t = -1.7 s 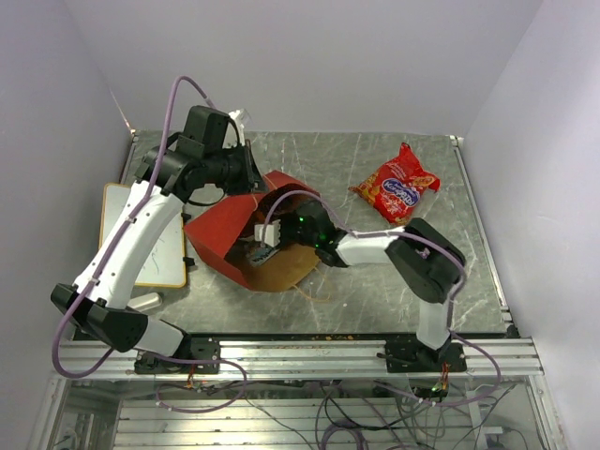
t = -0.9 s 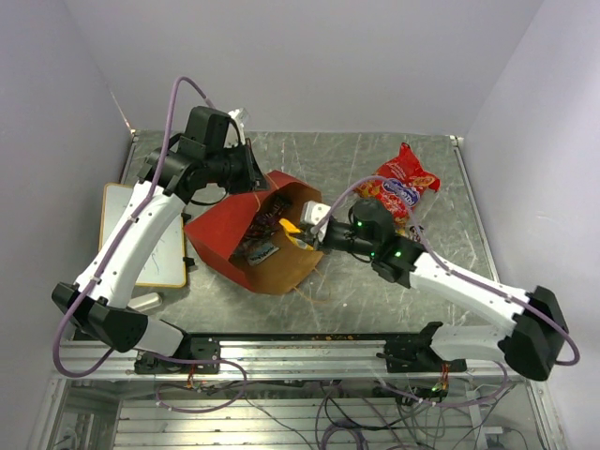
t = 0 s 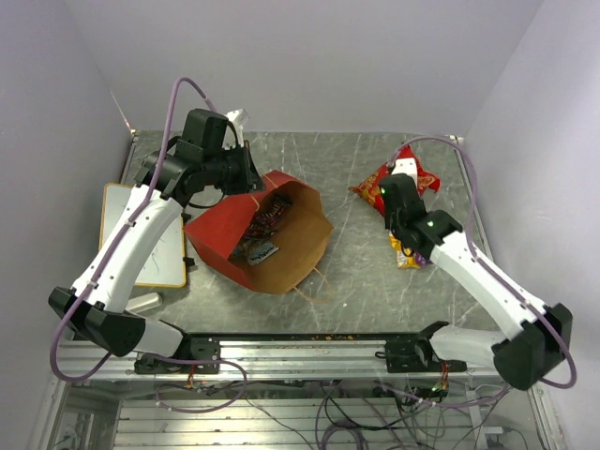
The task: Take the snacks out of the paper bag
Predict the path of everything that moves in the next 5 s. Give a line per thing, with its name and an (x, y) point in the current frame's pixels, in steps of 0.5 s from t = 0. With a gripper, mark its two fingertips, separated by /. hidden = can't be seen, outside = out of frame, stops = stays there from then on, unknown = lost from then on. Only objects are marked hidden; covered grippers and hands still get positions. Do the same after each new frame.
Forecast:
robot's left gripper: (265, 187)/(265, 187) (270, 187)/(270, 187) (276, 194)/(276, 194) (276, 210)/(276, 210) (274, 217)/(274, 217) (269, 211)/(269, 211) (264, 214)/(264, 214) (259, 212)/(259, 212) (259, 207)/(259, 207) stops
robot's right gripper: (396, 213)/(399, 213) (383, 239)/(386, 239) (388, 244)/(391, 243) (379, 243)/(399, 234) (355, 234)/(380, 227) (294, 278)/(306, 255) (272, 261)/(273, 247) (272, 252)/(271, 236) (259, 243)/(258, 225) (254, 240)/(254, 222) (251, 234)/(251, 223)

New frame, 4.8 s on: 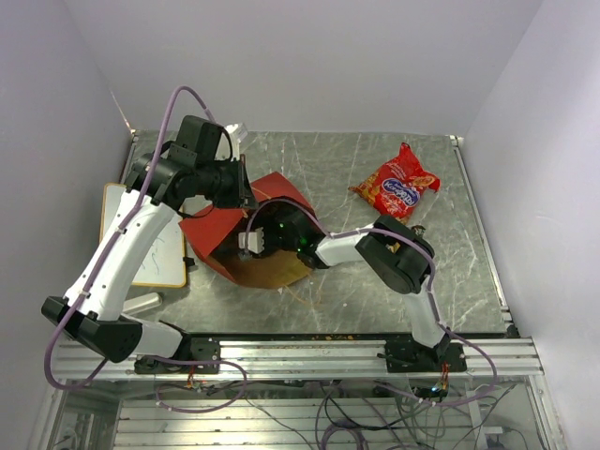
purple and white candy packet: hidden hidden hidden (281, 244) (325, 238) (370, 232) (395, 231) (396, 236) (396, 243) stops
robot's right gripper: (252, 236)/(252, 222) (252, 231)/(252, 230) (264, 238)/(264, 237) (297, 248)/(297, 246) (339, 245)/(340, 244) (386, 227)/(388, 226) (399, 233)/(400, 233) (399, 235)/(400, 235) (396, 245)/(408, 247) (371, 220)/(386, 219) (324, 225)/(335, 211)

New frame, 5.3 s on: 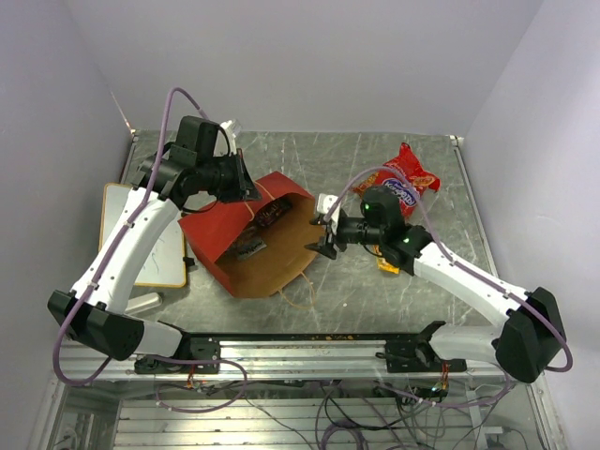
red paper bag: (253, 235) (251, 234) (250, 234) (249, 231) (250, 232) (255, 245) (276, 261) (271, 249) (256, 220) stops
dark purple candy packet: (272, 213) (271, 212) hidden hidden hidden hidden hidden hidden hidden (269, 243) (304, 228)
grey-blue snack pouch: (250, 247) (250, 247) (249, 247) (245, 244) (245, 245) (244, 258) (279, 283) (282, 282) hidden (246, 219) (247, 220)
robot's left gripper: (261, 196)/(261, 196) (261, 193)/(261, 193) (260, 193)/(260, 193) (264, 195)/(264, 195) (262, 196)/(262, 196) (263, 195)/(263, 195) (266, 200)/(266, 200) (264, 161)/(264, 161) (262, 190)/(262, 190) stops
robot's right gripper: (304, 246)/(309, 224) (281, 251)/(277, 230) (269, 231)/(263, 214) (268, 217)/(262, 202) (268, 212)/(267, 209) (267, 228)/(267, 227) (276, 251)/(276, 250) (261, 236)/(261, 234) (260, 217)/(261, 216) (274, 232)/(274, 230) (307, 227)/(308, 225)

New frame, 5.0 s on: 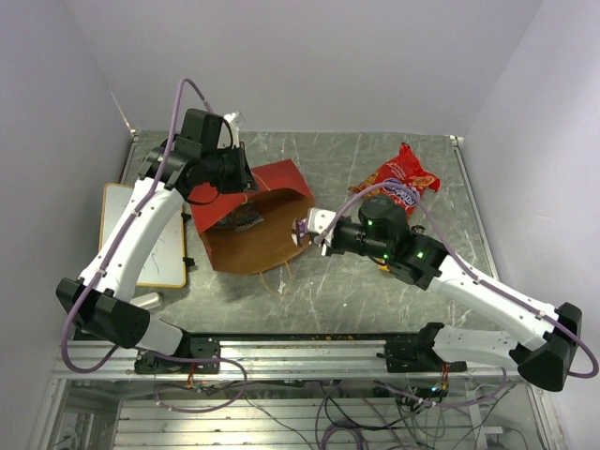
dark purple candy packet: (301, 232) (367, 160) (398, 209) (414, 239) (412, 239) (411, 237) hidden (411, 237) (411, 237) hidden (411, 237)
robot's left gripper: (258, 188)/(258, 188) (262, 190)/(262, 190) (267, 194)/(267, 194) (268, 193)/(268, 193) (270, 195)/(270, 195) (271, 195)/(271, 195) (273, 195)/(273, 195) (274, 194)/(274, 194) (272, 189)/(272, 189) (270, 194)/(270, 194) (272, 195)/(272, 195)
robot's right gripper: (305, 229)/(305, 228) (370, 185)/(371, 185) (410, 228)/(411, 228) (409, 234)/(411, 234) (406, 235)/(420, 236) (385, 202)/(400, 204) (308, 212)/(323, 208) (269, 253)/(278, 236) (261, 243)/(261, 225) (258, 240)/(252, 225) (258, 237)/(251, 225)

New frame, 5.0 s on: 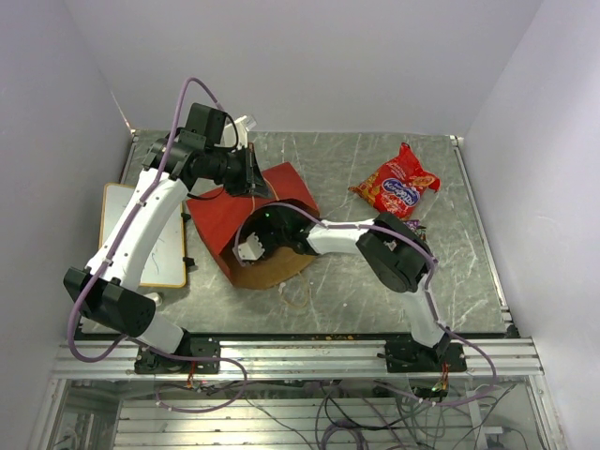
grey-blue snack pouch: hidden hidden hidden (285, 239) (333, 228) hidden (350, 247) (354, 258) stops
robot's left gripper: (272, 195)/(272, 195) (271, 200)/(271, 200) (272, 191)/(272, 191) (272, 191)/(272, 191) (270, 192)/(270, 192) (269, 192)/(269, 192) (269, 190)/(269, 190) (269, 190)/(269, 190) (269, 190)/(269, 190) (265, 199)/(265, 199) (251, 210)/(251, 210)
robot's right gripper: (257, 236)/(251, 224) (251, 225)/(251, 225) (264, 228)/(264, 227) (300, 243)/(300, 241) (362, 232)/(362, 231) (366, 250)/(366, 249) (361, 242)/(361, 241) (364, 261)/(364, 260) (364, 261)/(363, 254) (334, 247)/(334, 237) (287, 257)/(286, 247)

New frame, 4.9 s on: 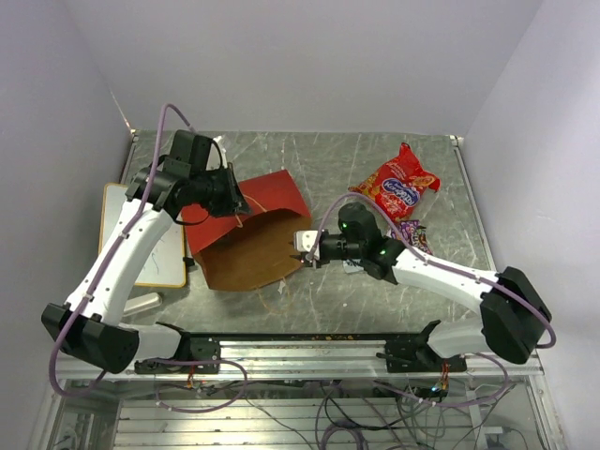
red paper bag: (248, 232) (248, 232) (245, 234) (247, 235) (248, 235) (249, 235) (248, 235) (252, 235) (254, 236) (275, 225) (271, 213)
light blue and white snack pouch: hidden hidden hidden hidden hidden hidden hidden hidden (260, 238) (299, 187) (357, 135)
robot's left gripper: (251, 210)/(251, 210) (254, 206)/(254, 206) (253, 205)/(253, 205) (258, 194)/(258, 194) (260, 188)/(260, 188) (265, 188)/(265, 188) (265, 190)/(265, 190) (262, 197)/(262, 197) (268, 186)/(268, 186) (282, 161)/(282, 161) (238, 166)/(238, 166)
robot's right gripper: (290, 255)/(289, 245) (266, 264)/(264, 253) (240, 249)/(237, 239) (231, 247)/(230, 238) (232, 251)/(230, 241) (226, 253)/(224, 245) (223, 247)/(223, 245) (238, 246)/(238, 245) (262, 249)/(262, 248) (307, 208)/(307, 207) (365, 153)/(366, 152)

